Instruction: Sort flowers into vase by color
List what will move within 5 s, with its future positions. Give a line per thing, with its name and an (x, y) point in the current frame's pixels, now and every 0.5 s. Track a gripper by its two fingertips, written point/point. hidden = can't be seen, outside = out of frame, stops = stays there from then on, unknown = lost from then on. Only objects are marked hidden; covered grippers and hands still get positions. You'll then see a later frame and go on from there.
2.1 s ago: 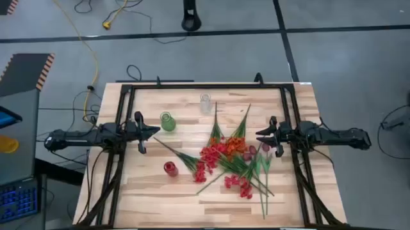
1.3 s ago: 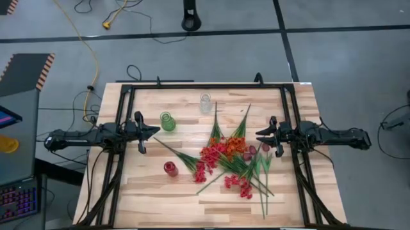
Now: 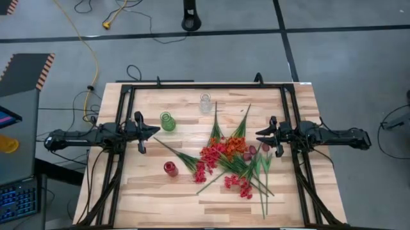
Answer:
red flower bunch: (192, 164) (192, 164) (192, 164) (192, 164) (192, 164) (192, 164) (192, 164) (192, 164) (192, 163) (194, 160) (198, 155)
robot's left gripper: (160, 129)/(160, 129) (157, 121)/(158, 126) (162, 123)/(164, 132) (171, 132)/(171, 141) (170, 139)/(168, 147) (171, 142)/(169, 150) (176, 147)/(173, 155) (178, 150)/(176, 155) (177, 150)/(175, 154) (176, 151)/(176, 152) (178, 150)/(178, 150)

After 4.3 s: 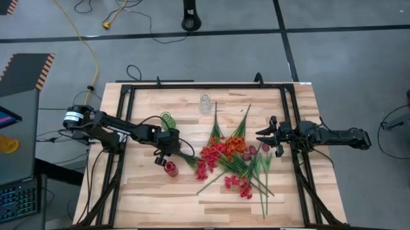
red flower bunch: (193, 162) (196, 157) (200, 152) (202, 142) (201, 113) (200, 85) (200, 61) (206, 61) (214, 63) (220, 75) (214, 78)
robot's left gripper: (176, 151)/(175, 152) (178, 150)/(178, 150) (178, 147)/(178, 147) (182, 138)/(182, 138) (200, 109)/(200, 109) (199, 89)/(199, 89) (204, 80)/(204, 80) (207, 79)/(207, 79) (211, 83)/(211, 83) (211, 83)/(214, 86) (207, 81)/(212, 87)

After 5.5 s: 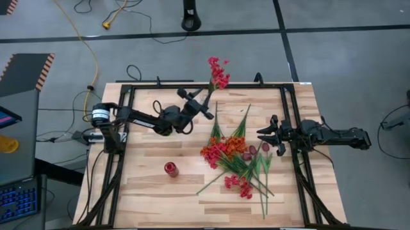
red flower bunch: (244, 178) (244, 178) (244, 178) (244, 178) (244, 178) (245, 178) (240, 171) (236, 160) (233, 133) (231, 104) (230, 93)
dark purple tulip: (266, 171) (266, 171) (266, 171) (266, 171) (266, 171) (266, 171) (270, 176) (271, 179) stops
robot's left gripper: (206, 87)/(211, 92) (204, 105)/(208, 111) (201, 126)/(202, 134) (201, 127)/(202, 134) (201, 127)/(202, 134) (201, 127)/(202, 134) (201, 127)/(202, 134) (201, 127)/(202, 134) (202, 116)/(203, 123) (204, 119)/(206, 126) (208, 114)/(210, 121)
robot's right gripper: (257, 137)/(256, 132) (259, 139)/(258, 134) (254, 155)/(253, 150) (255, 168)/(253, 162) (253, 169)/(251, 162) (256, 170)/(252, 162) (255, 167)/(253, 164) (251, 160)/(251, 159) (242, 134)/(242, 133) (232, 111)/(233, 110) (230, 103)/(231, 101)

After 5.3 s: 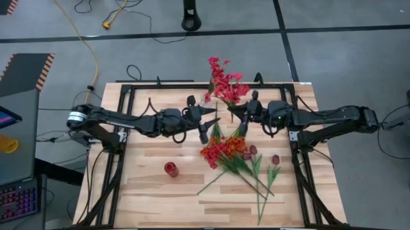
red flower bunch: (228, 96) (225, 108) (218, 112) (217, 112) (210, 98) (203, 84) (197, 72) (194, 68) (194, 72) (196, 76) (197, 80)
robot's left gripper: (217, 109)/(220, 117) (223, 109)/(226, 116) (224, 113)/(226, 121) (224, 114)/(225, 117) (224, 114)/(224, 114) (213, 93)/(213, 93) (203, 73)/(203, 73) (201, 72)/(201, 73) (200, 77)/(200, 77) (199, 77)/(201, 79) (196, 78)/(202, 84)
robot's right gripper: (227, 109)/(228, 108) (226, 114)/(226, 113) (217, 120)/(218, 119) (216, 120)/(216, 118) (216, 124)/(217, 116) (224, 125)/(225, 115) (223, 129)/(225, 119) stops

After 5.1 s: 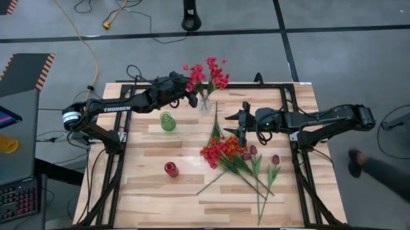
red flower bunch: (226, 164) (226, 164) (226, 164) (226, 164) (226, 164) (226, 164) (224, 164) (223, 163) (222, 154) (219, 132) (217, 117)
robot's left gripper: (196, 80)/(202, 86) (186, 84)/(192, 92) (185, 103)/(189, 112) (191, 121)/(192, 132) (191, 126)/(192, 137) (191, 126)/(192, 137) (191, 126)/(192, 137) (193, 126)/(193, 136) (190, 122)/(191, 133) (184, 119)/(184, 131) (200, 122)/(201, 133)
robot's right gripper: (223, 129)/(225, 119) (228, 137)/(229, 128) (232, 157)/(233, 147) (232, 174)/(233, 165) (233, 175)/(234, 166) (233, 174)/(235, 166) (234, 169)/(235, 166) (234, 168)/(234, 167) (232, 158)/(233, 158) (228, 136)/(229, 135) (223, 124)/(223, 124)

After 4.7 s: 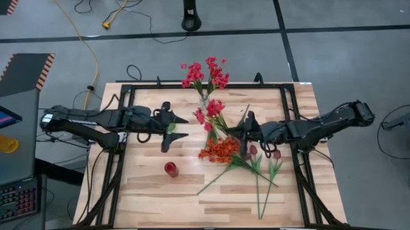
red flower bunch: (217, 122) (216, 116) (212, 115) (207, 116) (204, 117) (203, 117) (199, 112) (191, 89) (190, 75) (193, 79) (196, 79)
robot's left gripper: (188, 123)/(188, 134) (208, 118)/(210, 129) (214, 113)/(217, 123) (214, 114)/(217, 124) (215, 118)/(216, 120) (216, 118)/(216, 119) (211, 113)/(211, 114) (203, 88)/(203, 89) (198, 76)/(199, 77) (201, 79)/(201, 79) (203, 82)/(204, 83)
robot's right gripper: (226, 130)/(226, 130) (221, 123)/(222, 122) (218, 122)/(219, 122) (211, 123)/(212, 122) (211, 123)/(211, 122) (210, 126)/(212, 119) (217, 127)/(220, 117) (223, 125)/(226, 116) stops

